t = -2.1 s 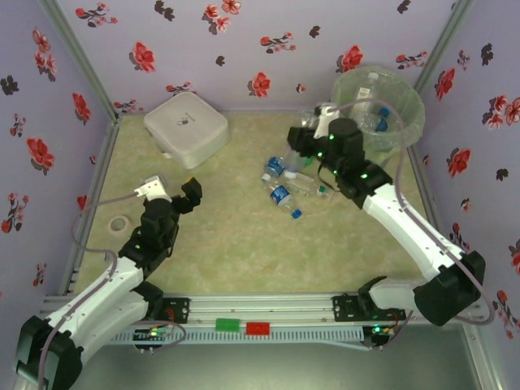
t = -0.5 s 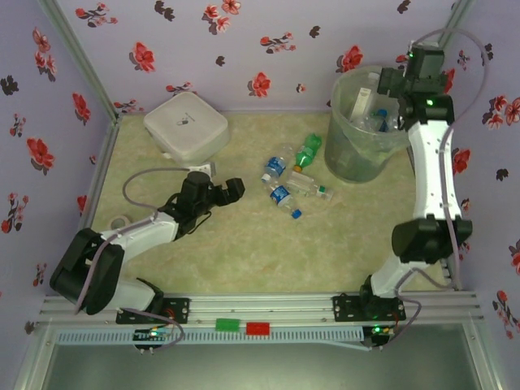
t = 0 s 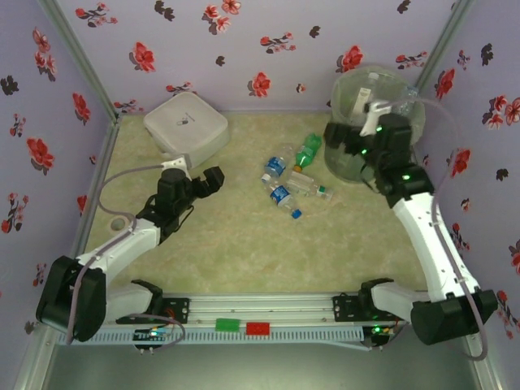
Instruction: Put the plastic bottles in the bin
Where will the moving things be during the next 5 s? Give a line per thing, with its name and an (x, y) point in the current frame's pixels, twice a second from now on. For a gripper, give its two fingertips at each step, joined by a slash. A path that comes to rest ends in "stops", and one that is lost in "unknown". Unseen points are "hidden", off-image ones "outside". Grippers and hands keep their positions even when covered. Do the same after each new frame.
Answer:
blue-label bottle with blue cap: (281, 197) (281, 197) (281, 197) (277, 197) (274, 177) (297, 139) (352, 117) (384, 106) (383, 110) stops
robot's left gripper: (196, 178)/(219, 170) (193, 185)/(215, 175) (181, 190)/(202, 177) (178, 193)/(199, 179) (184, 194)/(204, 182) (206, 184)/(228, 178) (218, 189)/(241, 186) (223, 189)/(246, 187) (237, 176)/(261, 175) (257, 170)/(278, 172) (262, 181)/(276, 184)
robot's right gripper: (332, 125)/(363, 128) (282, 188)/(308, 182) (267, 200)/(291, 190) (271, 204)/(284, 196) (253, 183)/(263, 178) (299, 100)/(310, 98) (376, 80)/(390, 81) (372, 96)/(402, 99) (362, 95)/(396, 103) (306, 158)/(331, 165) (306, 173)/(331, 181)

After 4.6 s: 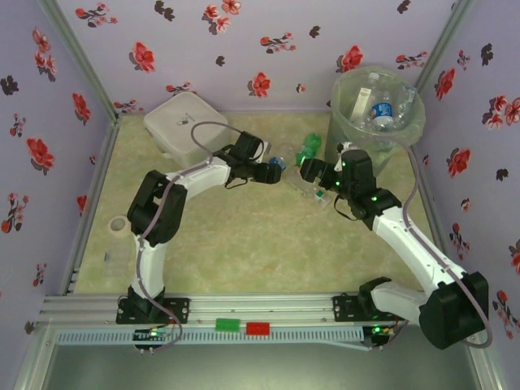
blue-label bottle with white cap: (278, 163) (279, 163) (278, 166) (272, 166) (270, 165) (273, 164) (327, 89) (343, 90) (349, 102) stops
robot's left gripper: (259, 173)/(278, 176) (264, 181)/(276, 184) (267, 183)/(272, 184) (260, 177)/(265, 178) (265, 187)/(269, 188) (259, 186)/(275, 191) (202, 164)/(227, 162) (191, 183)/(215, 175) (194, 185)/(217, 177) (187, 175)/(211, 167) (200, 179)/(221, 171)
robot's right gripper: (306, 165)/(331, 173) (306, 172)/(331, 181) (306, 172)/(330, 181) (286, 155)/(306, 165) (258, 153)/(274, 158) (262, 155)/(273, 158) (312, 77)/(327, 81) (349, 75)/(365, 79) (347, 76)/(377, 84) (338, 100)/(372, 104) (294, 179)/(322, 173)

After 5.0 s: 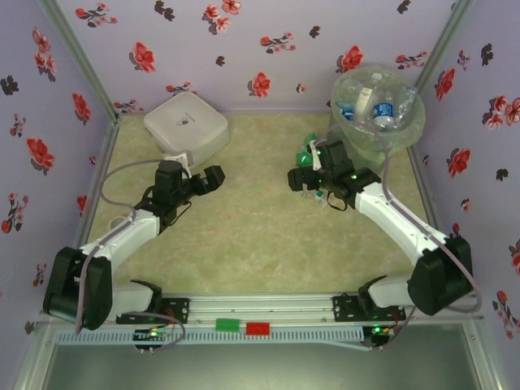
clear bottle with green neck label: (307, 186) (307, 186) (306, 186) (303, 184) (300, 183) (301, 163) (346, 116) (384, 97) (384, 104) (374, 110) (374, 110)
robot's right gripper: (295, 177)/(323, 172) (293, 183)/(318, 170) (294, 187)/(315, 172) (292, 192)/(309, 180) (291, 192)/(302, 185) (282, 158)/(294, 152) (333, 95)/(349, 96) (387, 74)/(404, 80) (379, 93)/(395, 99) (368, 101)/(397, 111) (358, 90)/(393, 98)

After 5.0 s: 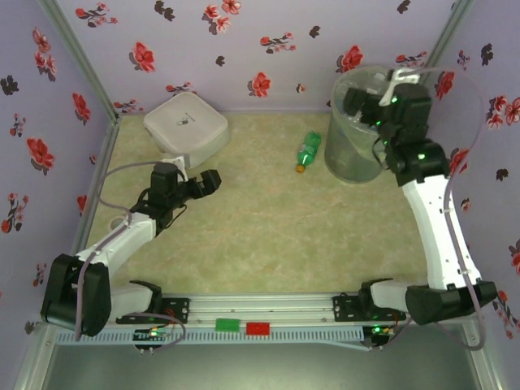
green bottle with orange cap: (308, 151) (308, 151) (308, 151) (306, 151) (305, 151) (304, 150) (305, 137) (311, 105) (348, 81) (386, 76) (376, 80)
robot's left gripper: (195, 182)/(217, 175) (186, 184)/(208, 175) (173, 187)/(195, 177) (170, 184)/(193, 175) (170, 184)/(193, 175) (169, 184)/(192, 175) (176, 180)/(198, 173) (196, 182)/(220, 179) (222, 179)/(246, 180) (229, 174)/(253, 175) (227, 176)/(252, 177)
robot's right gripper: (356, 91)/(391, 99) (293, 156)/(321, 161) (291, 142)/(316, 149) (295, 141)/(318, 149) (292, 144)/(313, 155) (293, 147)/(307, 155) (286, 129)/(301, 134) (278, 108)/(295, 110) (346, 80)/(364, 85) (367, 75)/(382, 84) (368, 72)/(383, 86)

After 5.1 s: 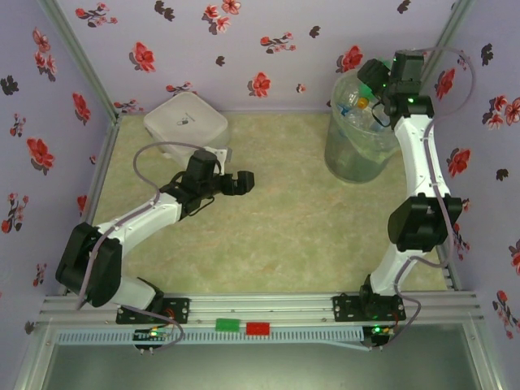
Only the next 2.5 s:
green bottle with orange cap: (375, 82) (367, 104) stops
robot's left gripper: (227, 176)/(252, 177) (220, 173)/(246, 174) (164, 175)/(193, 169) (123, 199)/(153, 187) (130, 193)/(159, 185) (138, 185)/(167, 181)
robot's right gripper: (368, 71)/(385, 87) (375, 63)/(401, 83) (332, 139)/(364, 142) (339, 190)/(368, 190) (348, 183)/(375, 187) (351, 179)/(378, 184)

